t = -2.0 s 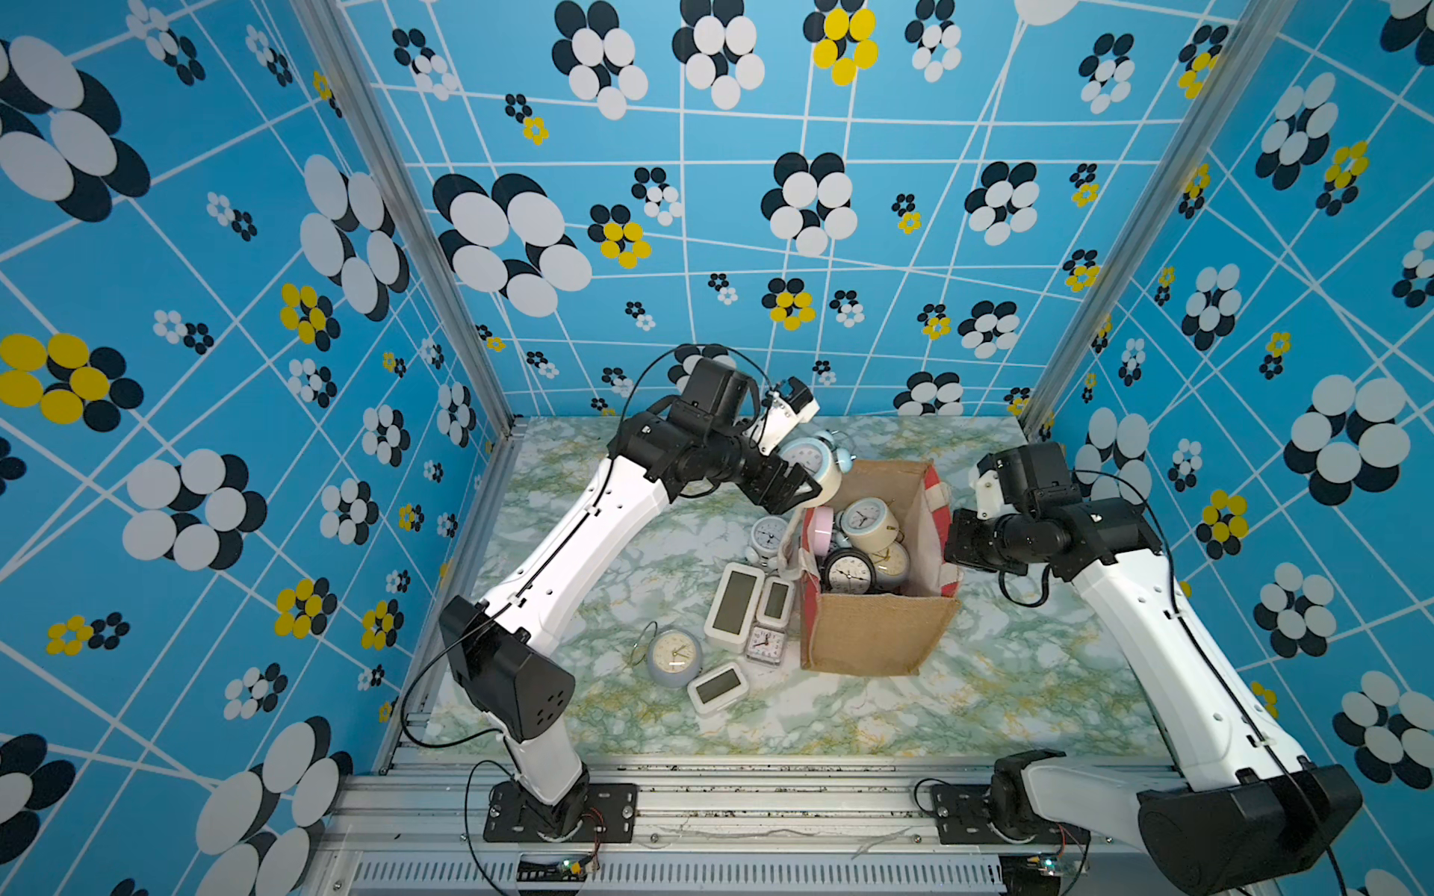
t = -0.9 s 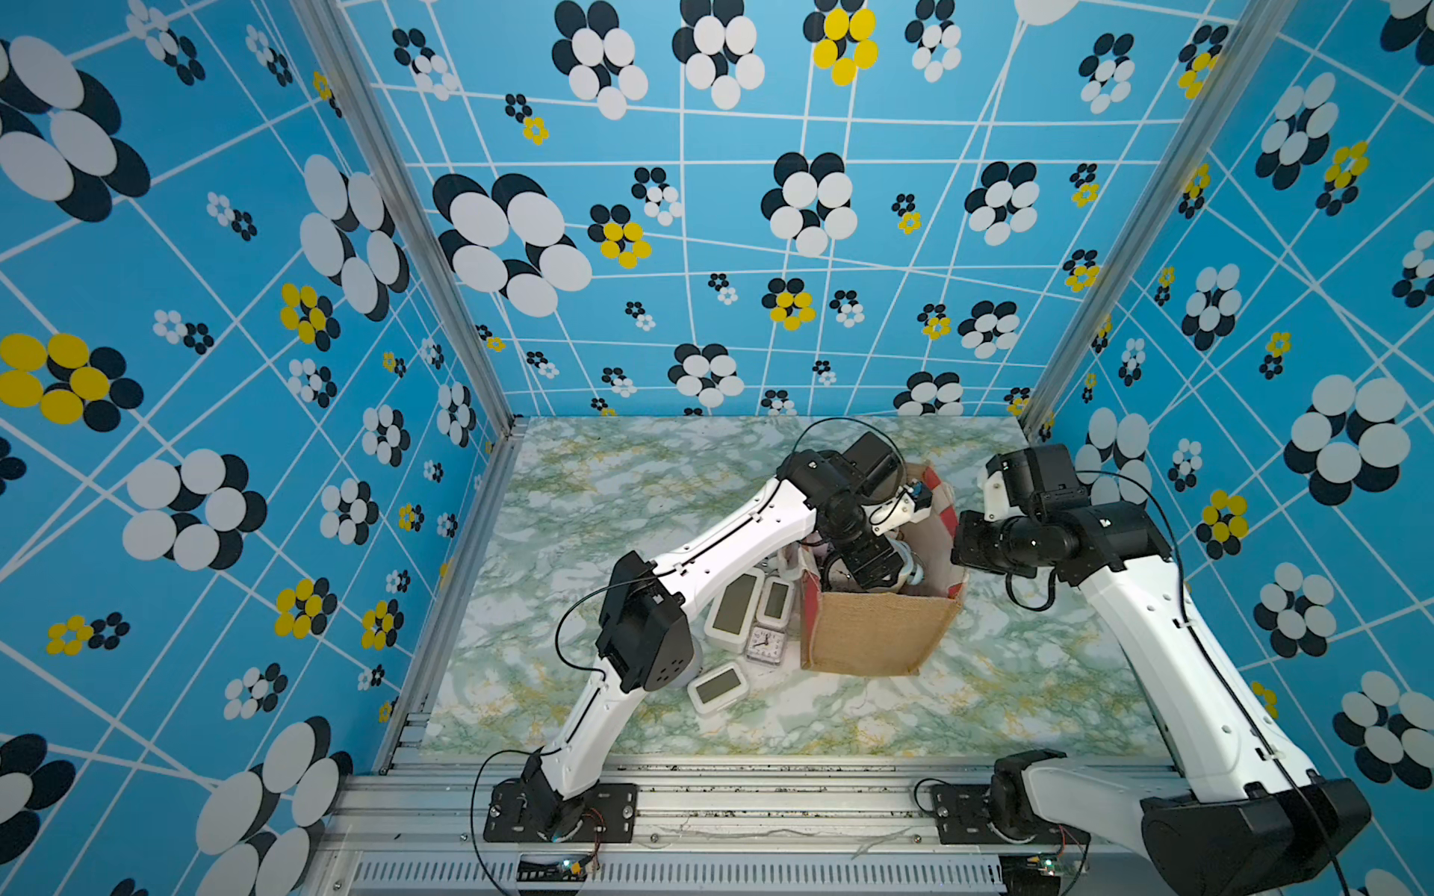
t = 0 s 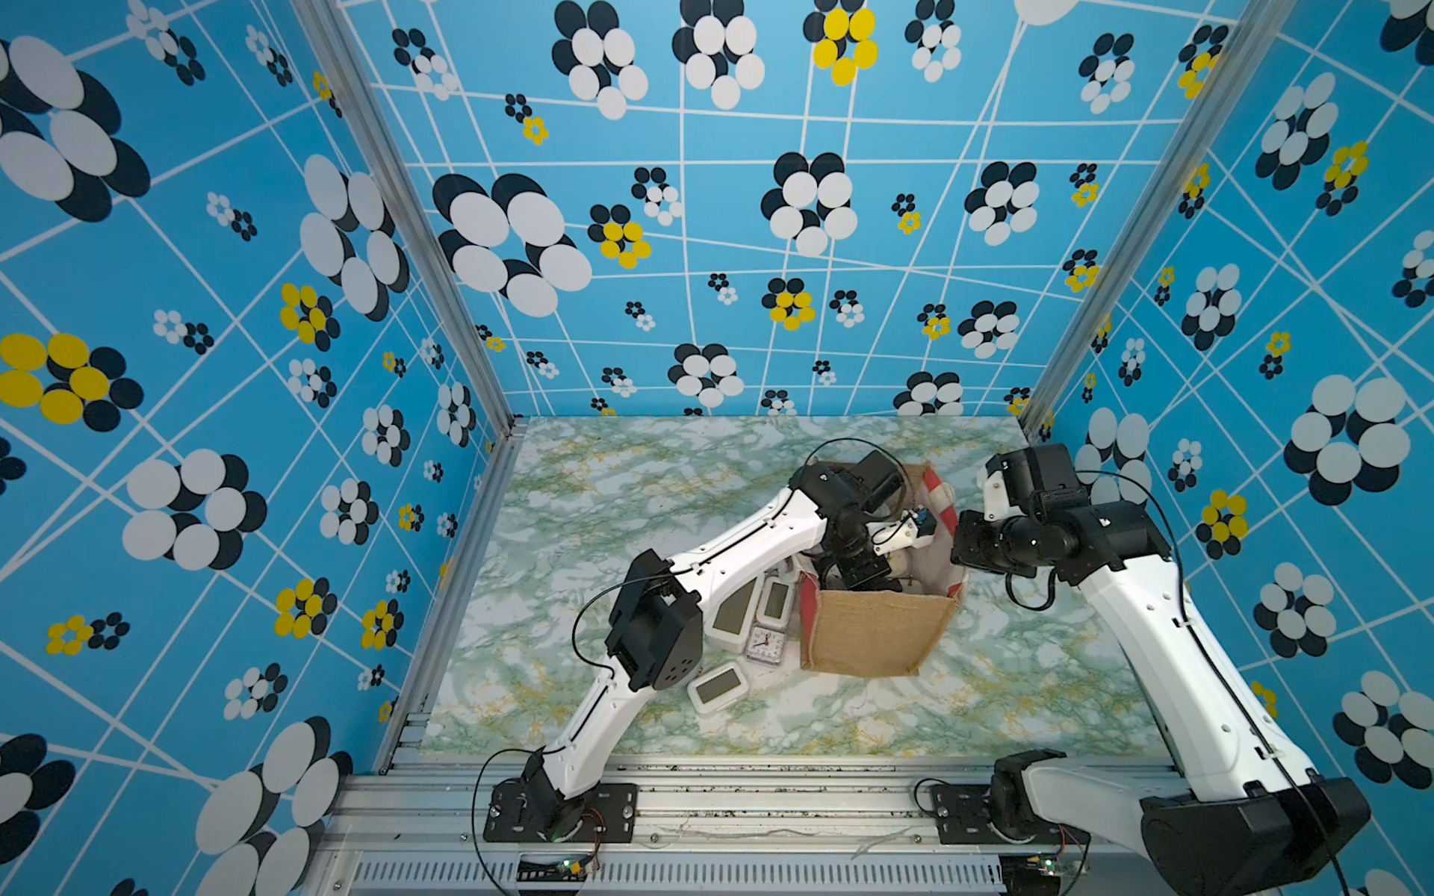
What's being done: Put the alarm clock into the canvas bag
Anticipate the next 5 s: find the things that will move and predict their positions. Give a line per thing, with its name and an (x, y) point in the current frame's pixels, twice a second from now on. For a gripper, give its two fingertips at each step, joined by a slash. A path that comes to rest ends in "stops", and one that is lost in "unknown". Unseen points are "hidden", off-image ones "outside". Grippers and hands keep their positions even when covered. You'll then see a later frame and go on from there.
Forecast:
robot's left gripper: (866, 560)/(890, 607) (863, 516)/(894, 564) (817, 498)/(860, 536) (734, 530)/(784, 548) (664, 610)/(719, 611) (639, 685)/(699, 665) (661, 683)/(712, 650) (651, 663)/(702, 634) (656, 647)/(712, 630) (644, 666)/(701, 651) (644, 661)/(699, 645)

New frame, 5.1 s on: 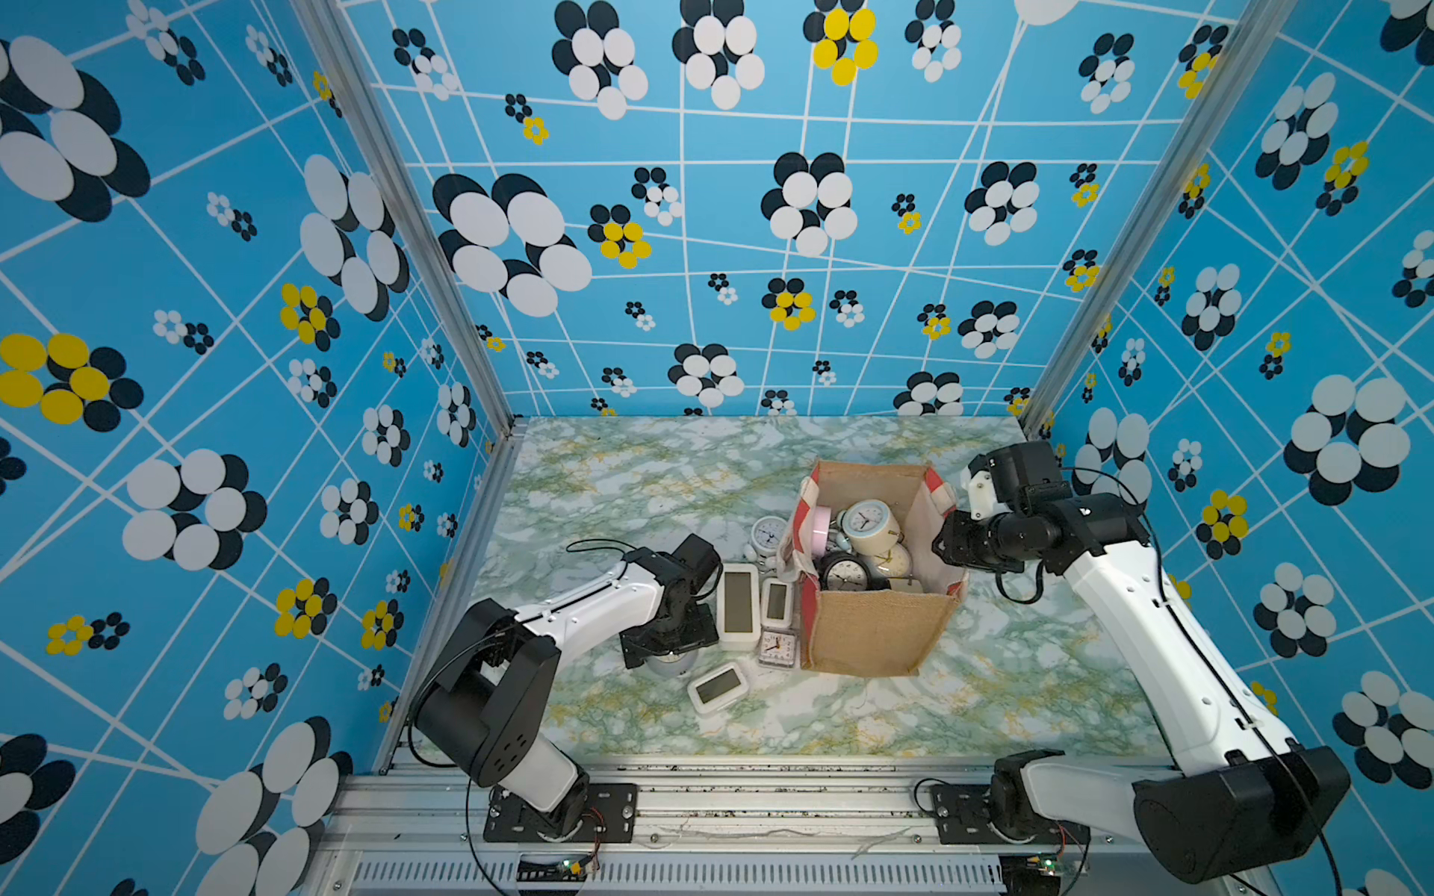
round grey alarm clock: (674, 641) hidden hidden hidden hidden hidden (867, 591) (865, 588) (876, 582) (896, 578) (901, 578)
robot's left gripper: (644, 660)/(699, 644) (648, 648)/(701, 634) (680, 553)/(735, 545) (750, 492)/(806, 496) (858, 520)/(909, 548) (868, 593)/(910, 628) (852, 587)/(896, 620) (853, 576)/(896, 604) (870, 559)/(918, 586) (848, 526)/(897, 547) (730, 501)/(779, 501)

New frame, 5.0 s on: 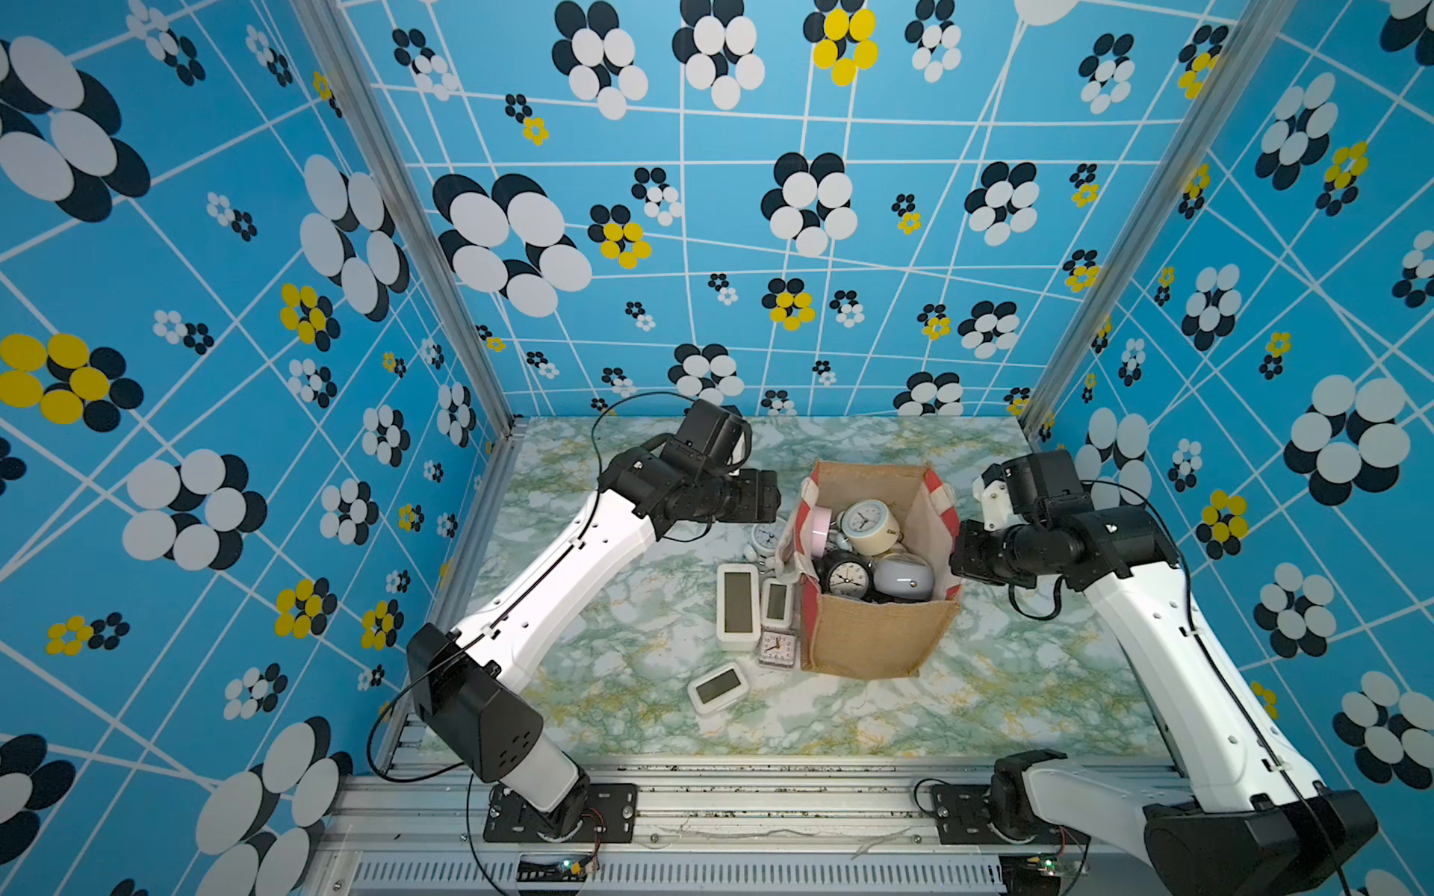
large white digital alarm clock: (737, 605) (737, 605) (737, 605) (737, 605) (734, 592) (732, 579) (736, 549) (763, 500) (828, 507) (852, 545) hidden
robot's left gripper: (730, 501)/(779, 501) (701, 558)/(749, 554) (711, 596)/(766, 594) (708, 601)/(760, 601) (713, 597)/(753, 598) (707, 593)/(748, 594) (713, 537)/(756, 536) (743, 486)/(788, 482) (822, 485)/(869, 486) (835, 540)/(882, 545) (819, 578)/(863, 581)

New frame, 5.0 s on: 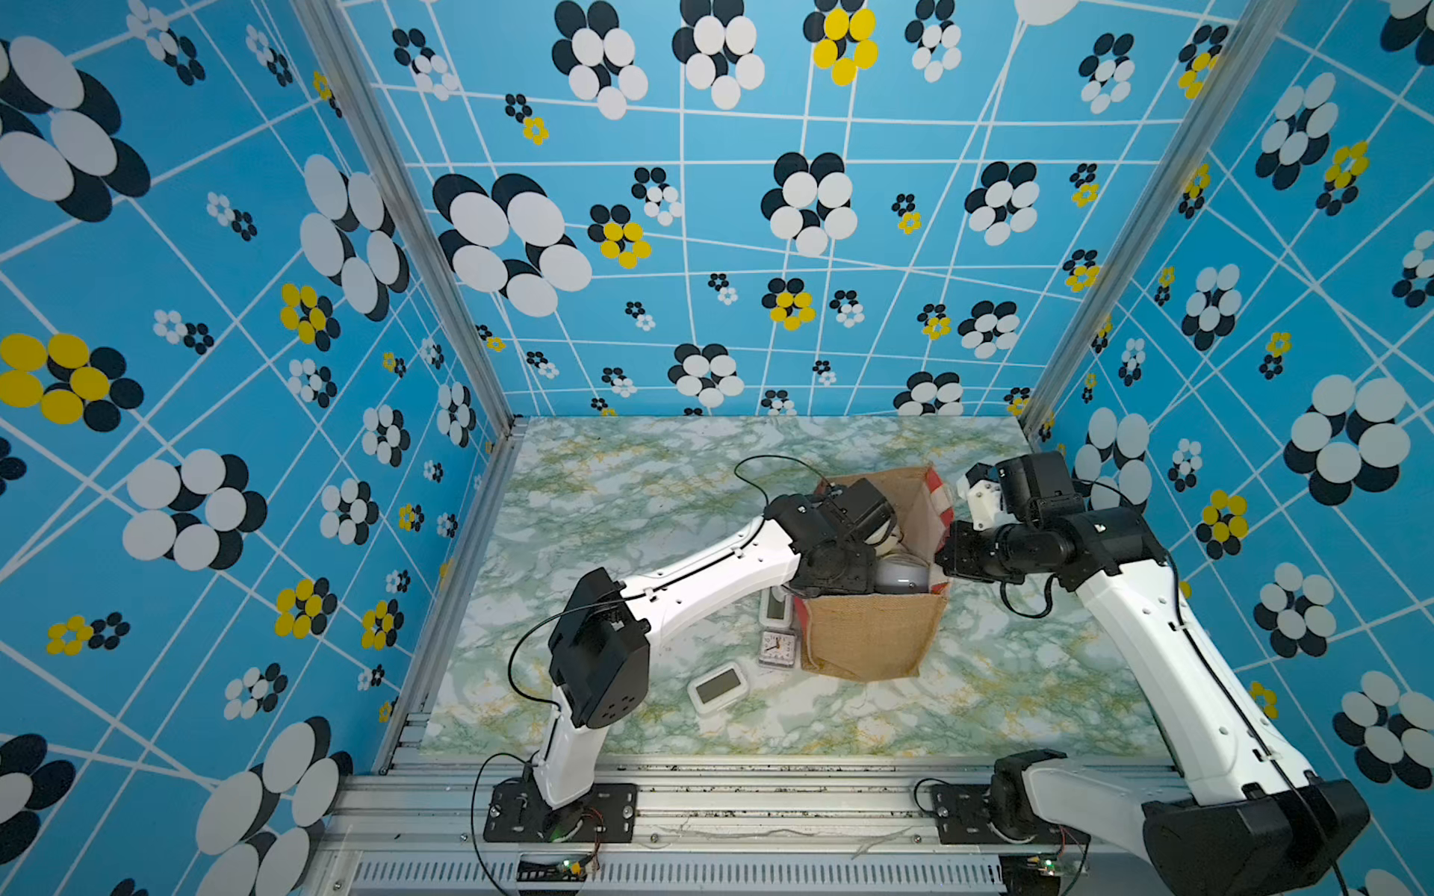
large white digital alarm clock: hidden hidden (836, 573) (839, 575) (849, 577) (879, 586) stops
robot's left gripper: (819, 578)/(864, 582) (824, 570)/(886, 575) (800, 535)/(862, 537) (780, 565)/(806, 563) (839, 554)/(841, 553) (862, 553)/(863, 552) (814, 515)/(831, 511) (744, 511)/(772, 510) (734, 541)/(785, 547) (749, 533)/(797, 546) (756, 531)/(792, 543)

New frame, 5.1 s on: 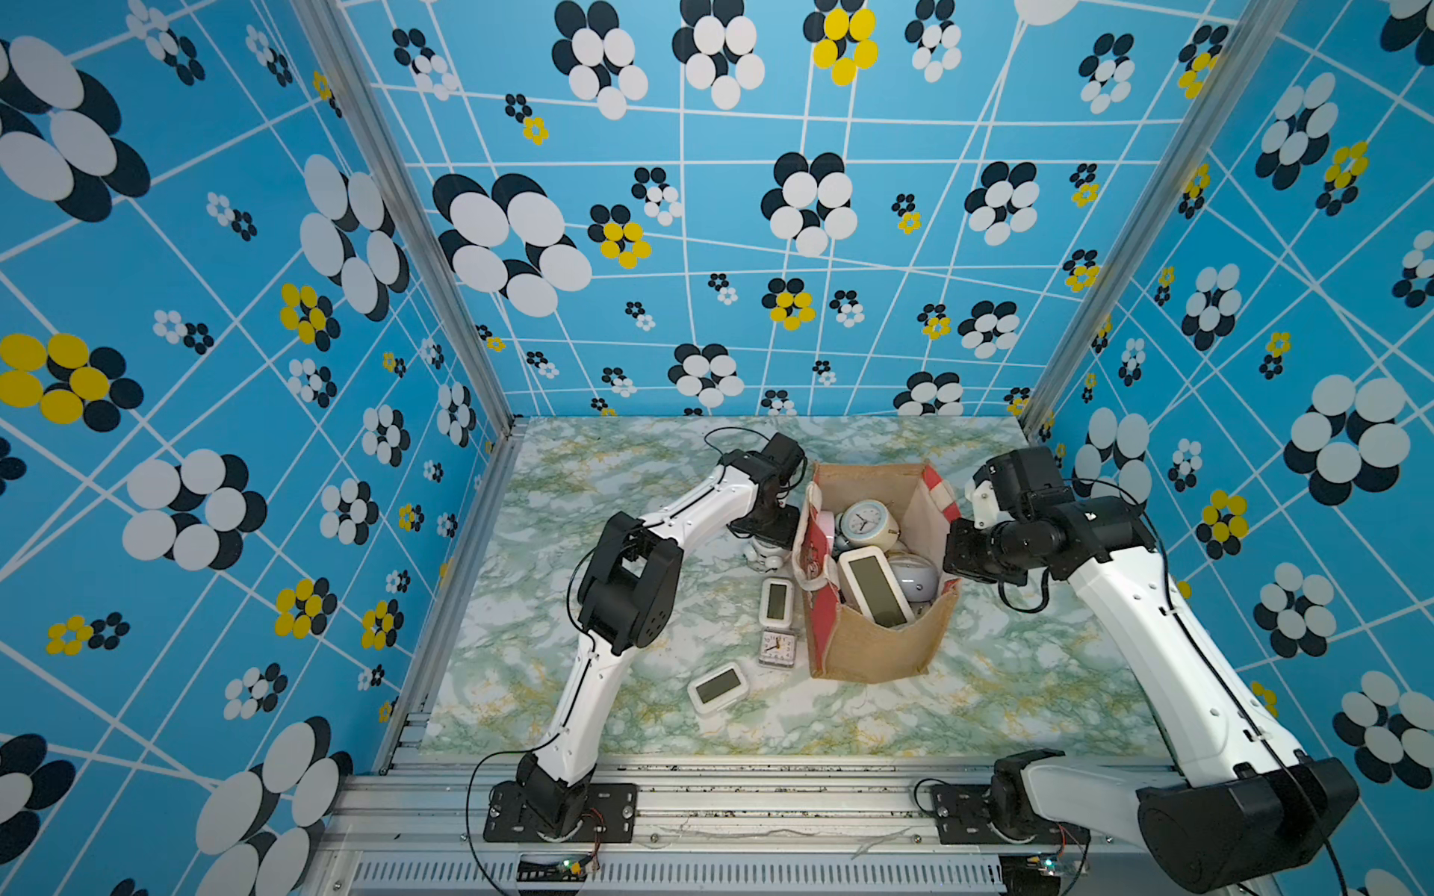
white twin-bell alarm clock: (766, 542) (737, 538) (728, 495) (791, 507) (854, 519) (916, 531) (897, 532) (878, 534) (863, 535) (900, 560) (895, 560)
robot's left gripper: (756, 531)/(792, 543) (723, 526)/(761, 533) (713, 483)/(753, 485) (783, 445)/(824, 452) (875, 475)/(916, 491) (897, 513)/(938, 524) (895, 528)/(938, 537) (876, 520)/(922, 528) (842, 518)/(887, 528) (884, 546)/(930, 558) (880, 546)/(926, 558)

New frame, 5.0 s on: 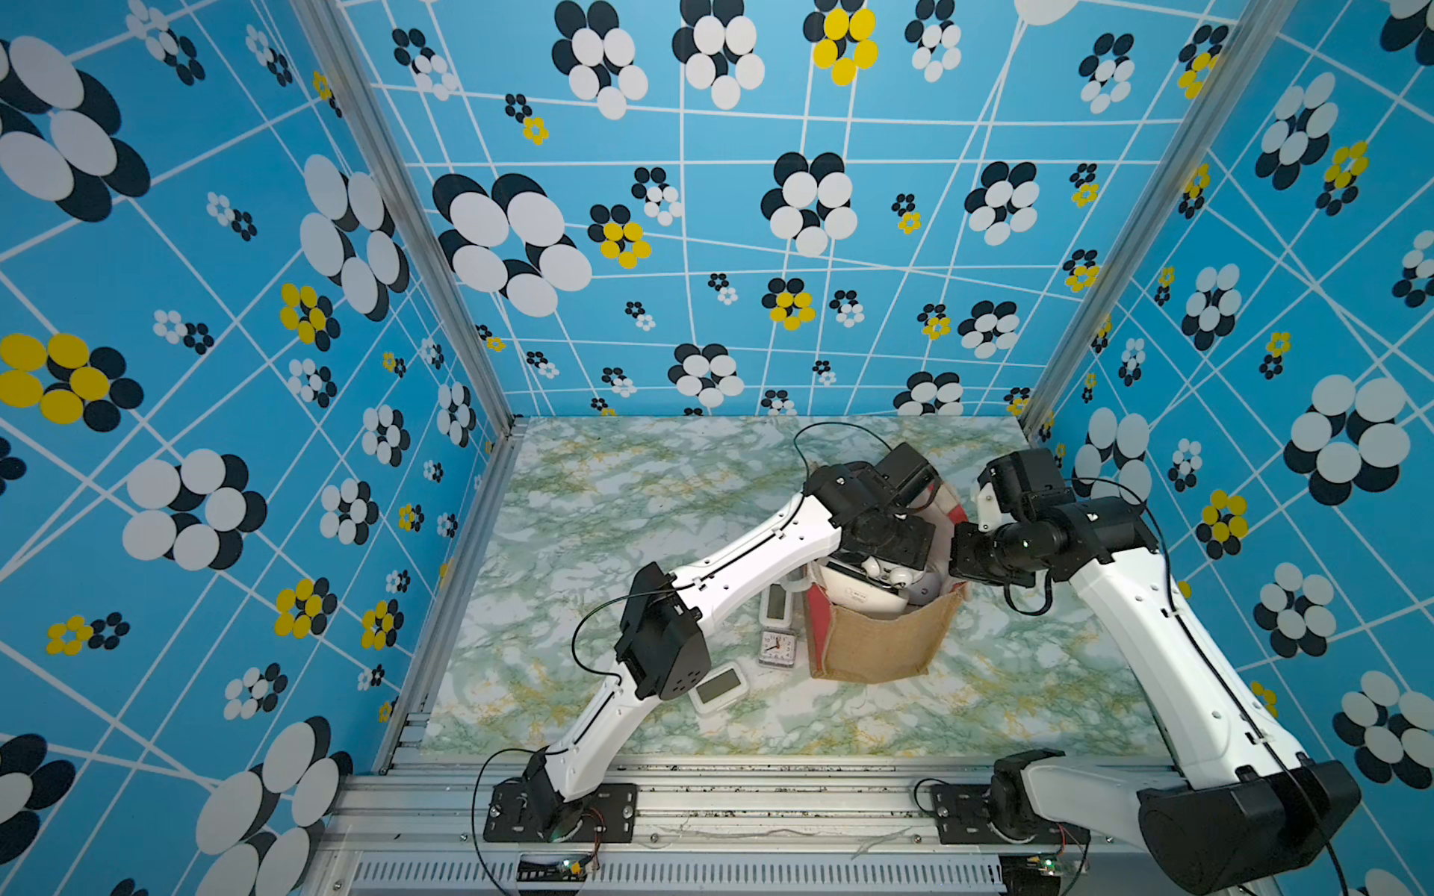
small white digital alarm clock: (775, 600) (775, 600) (775, 600) (775, 600) (775, 600) (775, 600) (775, 600) (772, 599) (759, 595) (746, 591) hidden
robot's left gripper: (878, 544)/(924, 556) (854, 535)/(913, 548) (852, 510)/(909, 523) (756, 524)/(804, 530) (716, 584)/(760, 583) (747, 604)/(786, 601) (756, 602)/(801, 605) (750, 605)/(787, 611) (745, 601)/(778, 606) (741, 600)/(771, 605) (710, 564)/(741, 564)

